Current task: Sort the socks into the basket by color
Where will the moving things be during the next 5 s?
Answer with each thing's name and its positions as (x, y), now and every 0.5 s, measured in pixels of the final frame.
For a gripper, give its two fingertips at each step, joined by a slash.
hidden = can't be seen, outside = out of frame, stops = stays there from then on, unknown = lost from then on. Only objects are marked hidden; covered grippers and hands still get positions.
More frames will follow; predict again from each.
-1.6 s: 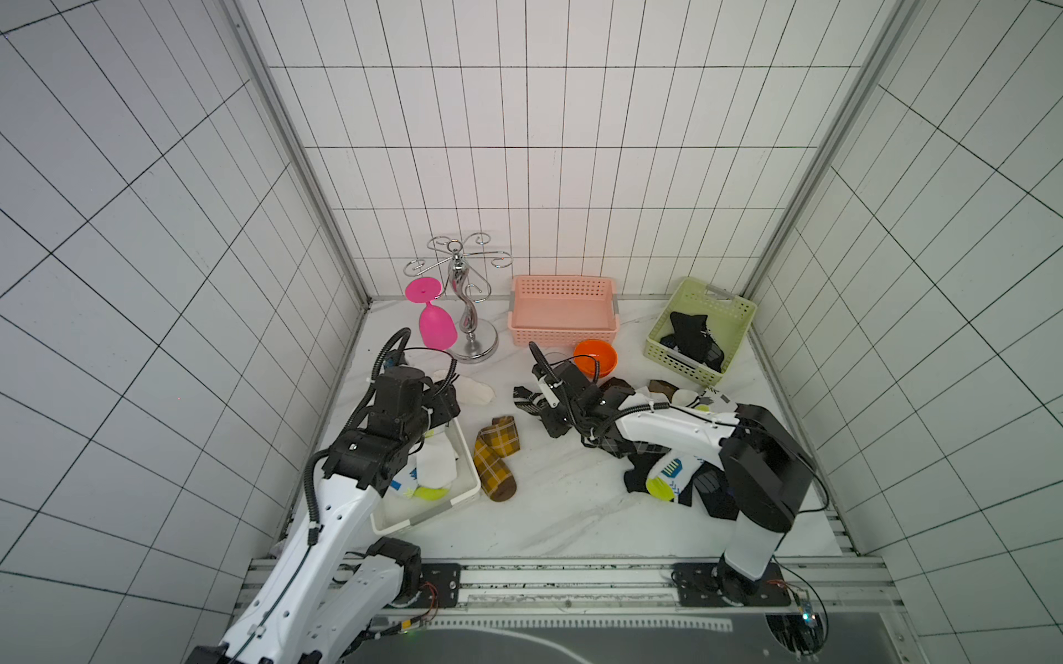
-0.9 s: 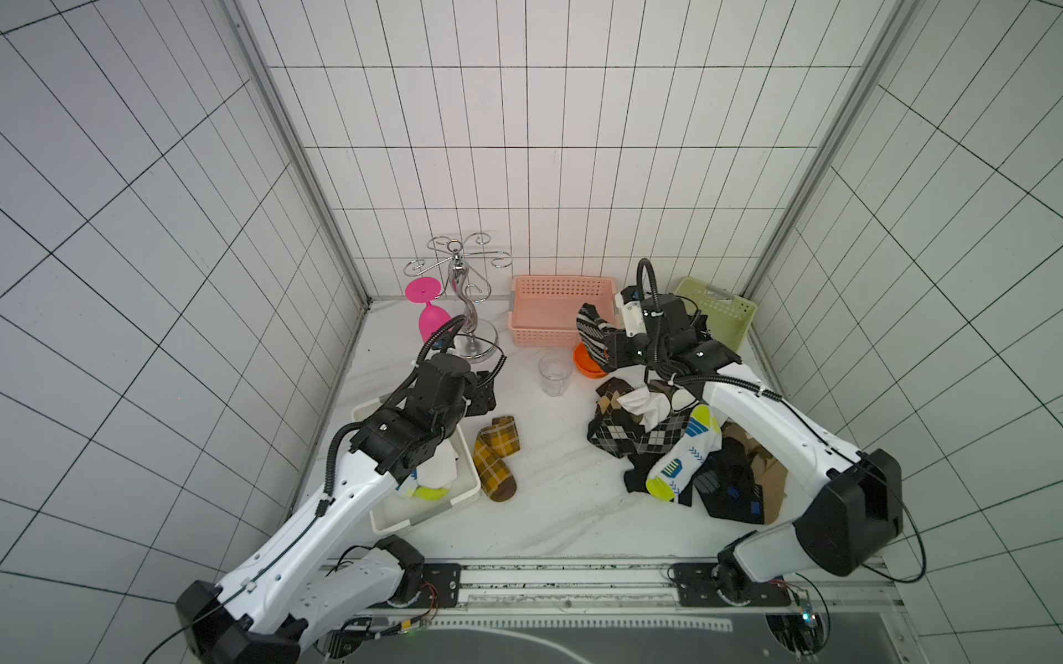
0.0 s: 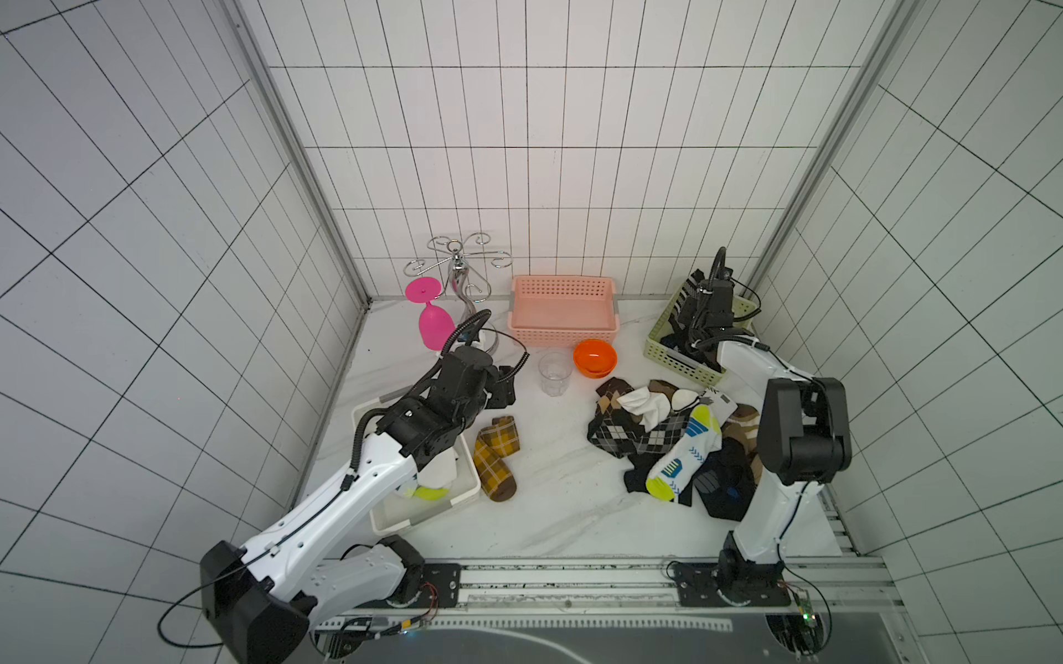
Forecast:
left gripper: (495, 403)/(515, 398) (504, 400)/(524, 396) (513, 397)/(533, 394) (519, 403)/(539, 400) (516, 409)/(538, 407) (491, 405)/(516, 402) (486, 405)/(512, 400) (489, 402)/(501, 400) (460, 397)/(468, 395) (422, 390)/(430, 388) (399, 408)/(411, 405)
right gripper: (688, 320)/(691, 314) (692, 325)/(696, 316) (693, 325)/(699, 311) (677, 310)/(685, 287) (654, 311)/(659, 286) (628, 352)/(621, 327) (629, 364)/(620, 339) (628, 368)/(618, 343) (623, 371)/(614, 347) (618, 375)/(610, 352) (618, 380)/(608, 357)

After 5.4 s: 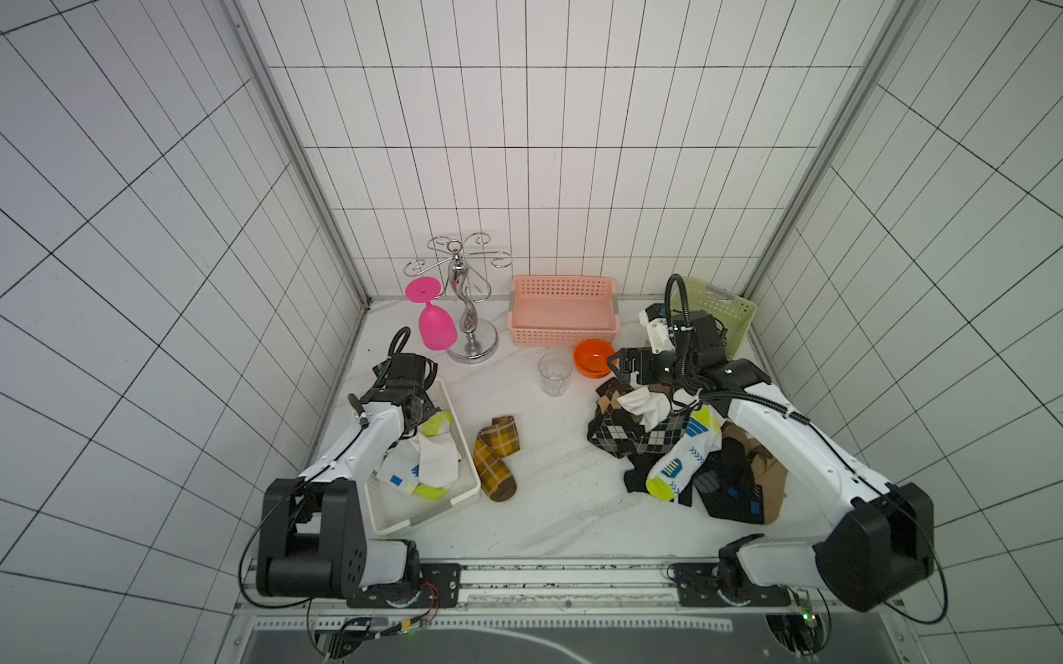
black and grey argyle sock: (635, 433) (635, 433) (635, 433) (634, 434) (633, 434) (633, 435) (627, 409) (619, 377) (623, 342) (674, 291) (691, 294)
left gripper: (405, 418)/(432, 412) (414, 415)/(440, 407) (456, 400)/(480, 394) (476, 398)/(499, 393) (490, 400)/(512, 395) (504, 401)/(526, 396) stops
right gripper: (618, 380)/(608, 357) (618, 380)/(608, 357) (619, 391)/(612, 368) (616, 407)/(610, 387) (612, 424)/(607, 407) (607, 441)/(604, 428) (610, 415)/(608, 403) (615, 377)/(614, 367) (628, 337)/(628, 329) (671, 286)/(672, 279) (687, 289)/(689, 282)

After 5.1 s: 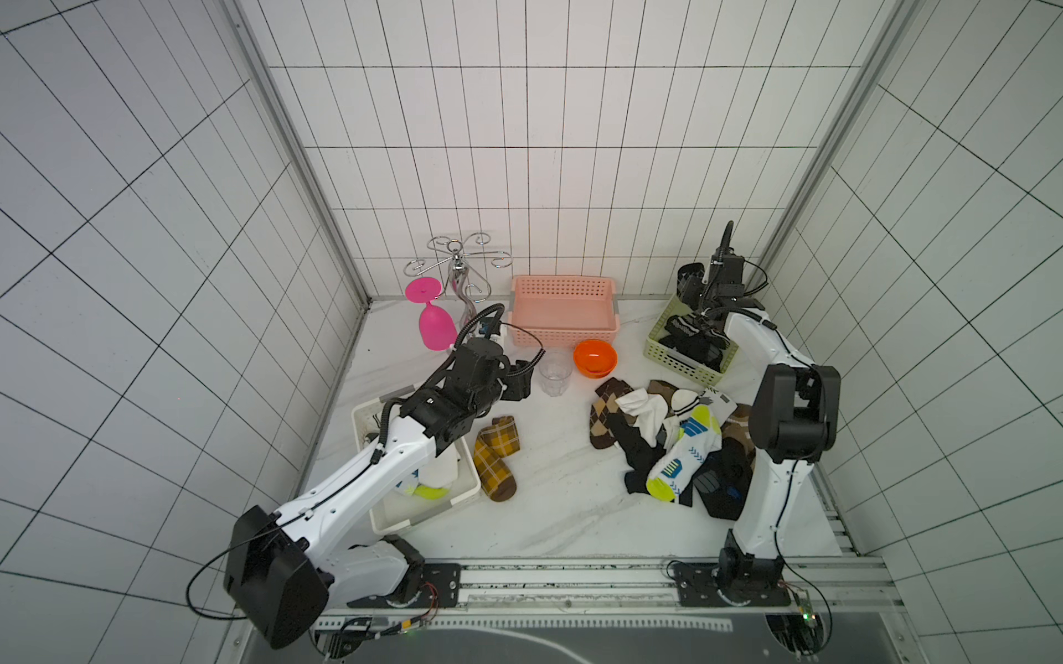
black and grey argyle sock: (693, 297) (700, 324) (703, 330) (704, 330) (704, 330) (704, 330) hidden hidden hidden hidden hidden
yellow plaid sock: (495, 456) (495, 456) (495, 456) (495, 456) (495, 456) (495, 459) (497, 465) (504, 455) (525, 376) (539, 326) (543, 320)
left gripper: (510, 400)/(531, 395) (516, 397)/(537, 393) (523, 395)/(545, 392) (526, 399)/(547, 396) (517, 416)/(540, 414) (507, 436)/(532, 434) (501, 445)/(524, 444) (511, 431)/(519, 429) (532, 357)/(540, 356) (545, 312)/(554, 310) (548, 311)/(556, 309)
right gripper: (689, 292)/(691, 286) (696, 320)/(698, 311) (691, 320)/(696, 303) (676, 306)/(683, 282) (651, 299)/(656, 275) (632, 318)/(631, 294) (632, 336)/(626, 311) stops

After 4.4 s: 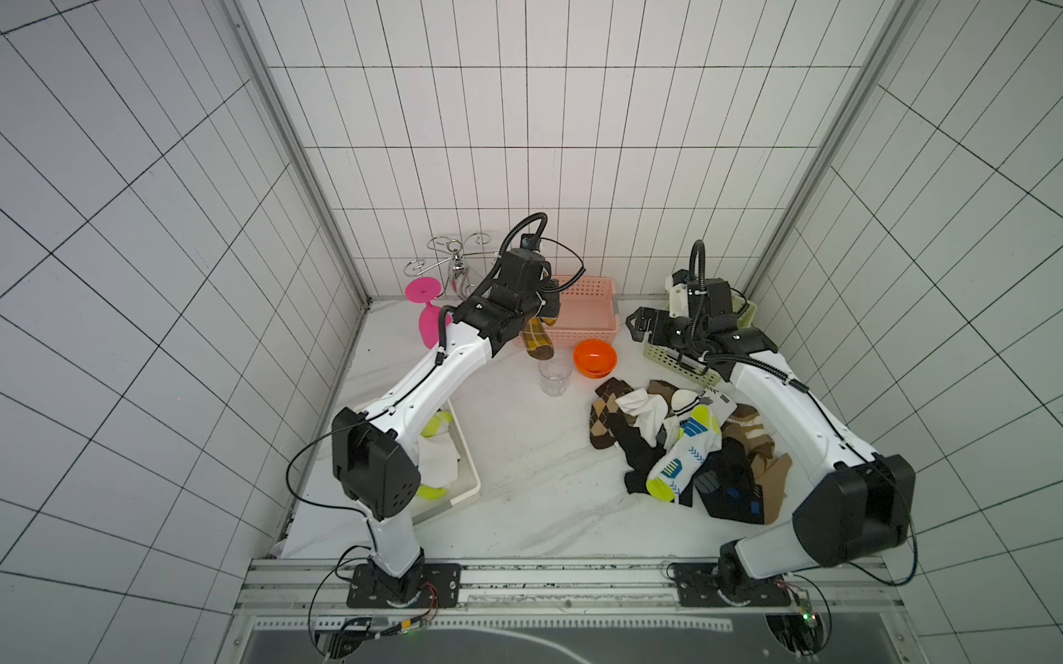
plain black sock: (630, 438) (630, 438) (630, 438) (630, 438) (630, 438) (630, 438) (630, 438) (630, 438) (630, 438) (630, 436) (634, 408)
left gripper: (545, 312)/(553, 310) (547, 311)/(556, 310) (550, 310)/(558, 309) (548, 314)/(568, 309) (550, 312)/(571, 304) (550, 290)/(568, 276) (549, 328)/(565, 305) (539, 370)/(558, 340) (535, 382)/(555, 348) (527, 389)/(547, 353) (526, 393)/(546, 357)
right gripper: (635, 340)/(628, 315) (635, 341)/(628, 316) (635, 342)/(628, 317) (635, 344)/(630, 319) (636, 345)/(630, 320) (636, 347)/(630, 322) (643, 368)/(638, 343) (636, 417)/(634, 392) (625, 440)/(622, 414) (636, 442)/(633, 424) (643, 410)/(643, 402)

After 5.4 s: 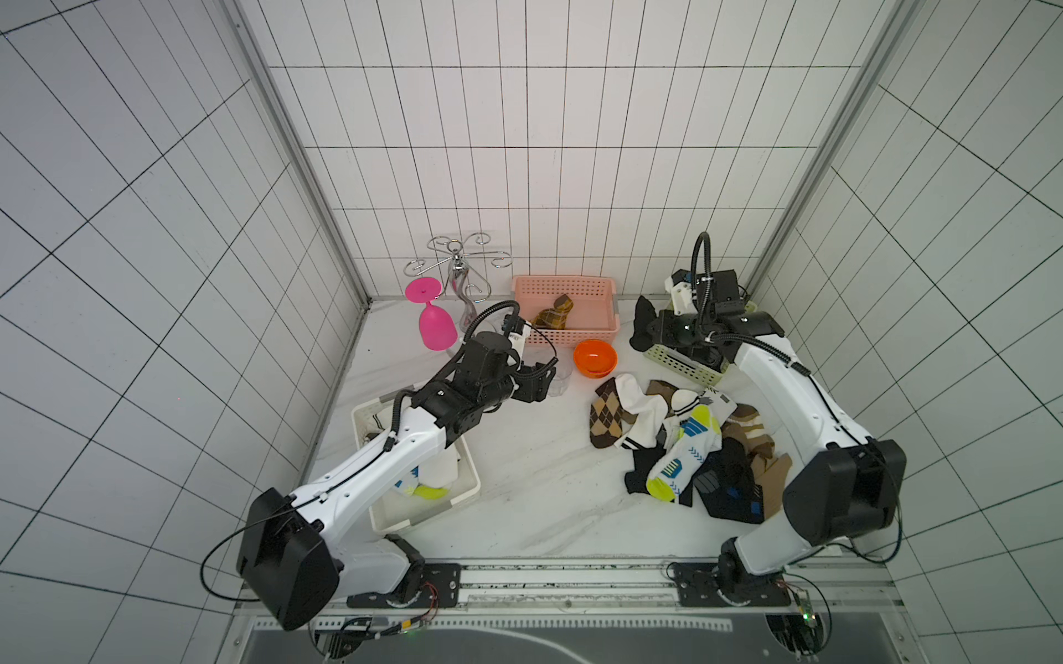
plain black sock: (644, 325) (663, 309) (691, 318) (693, 327) (693, 327) (693, 327) hidden hidden hidden hidden hidden
brown argyle sock: (608, 412) (608, 412) (608, 412) (608, 412) (608, 412) (608, 412) (608, 412) (606, 413) (612, 387) (609, 367) (594, 314)
left gripper: (538, 400)/(556, 365) (540, 403)/(559, 368) (550, 417)/(567, 384) (559, 427)/(575, 395) (573, 430)/(588, 400) (590, 432)/(605, 405) (600, 431)/(612, 407) (600, 423)/(605, 414) (598, 403)/(603, 396) (599, 387)/(604, 380) (587, 336)/(592, 329)
right gripper: (653, 332)/(653, 325) (668, 317)/(670, 311) (695, 319)/(697, 312) (698, 328)/(704, 315) (683, 316)/(691, 293) (648, 310)/(647, 287) (648, 327)/(638, 301) (646, 334)/(635, 308) stops

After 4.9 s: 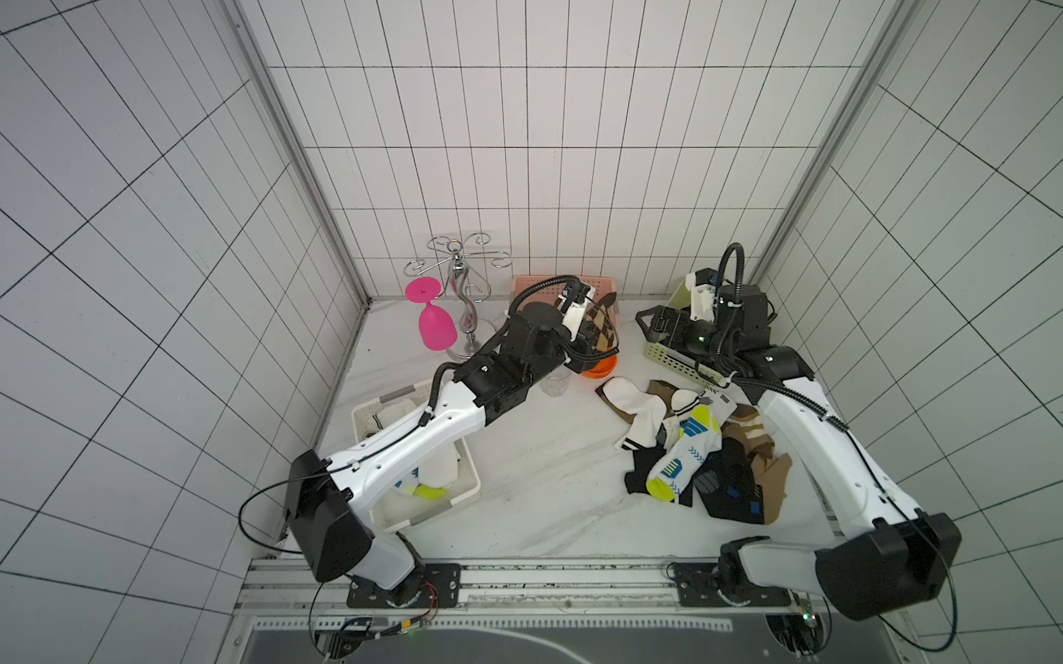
brown argyle sock: (601, 322) (571, 286) (570, 286) (578, 296) (581, 304) stops
black ankle sock: (654, 476) (654, 476) (654, 476) (654, 476) (654, 476) (654, 476) (654, 476) (655, 477) (657, 484) (649, 488) (628, 468)
left gripper: (593, 345)/(598, 339) (568, 303)/(573, 298) (568, 301)/(573, 296) (576, 309)/(583, 301) (572, 312)/(584, 294) (567, 315)/(584, 288) (546, 359)/(564, 329) (538, 389)/(558, 352) (538, 394)/(558, 358) stops
right gripper: (648, 340)/(636, 314) (647, 344)/(634, 319) (645, 348)/(632, 323) (644, 349)/(633, 326) (643, 353)/(632, 332) (641, 359)/(631, 339) (625, 399)/(627, 376) (612, 460)/(610, 432) (625, 485)/(617, 455) (628, 485)/(622, 473) (615, 457)/(613, 449)

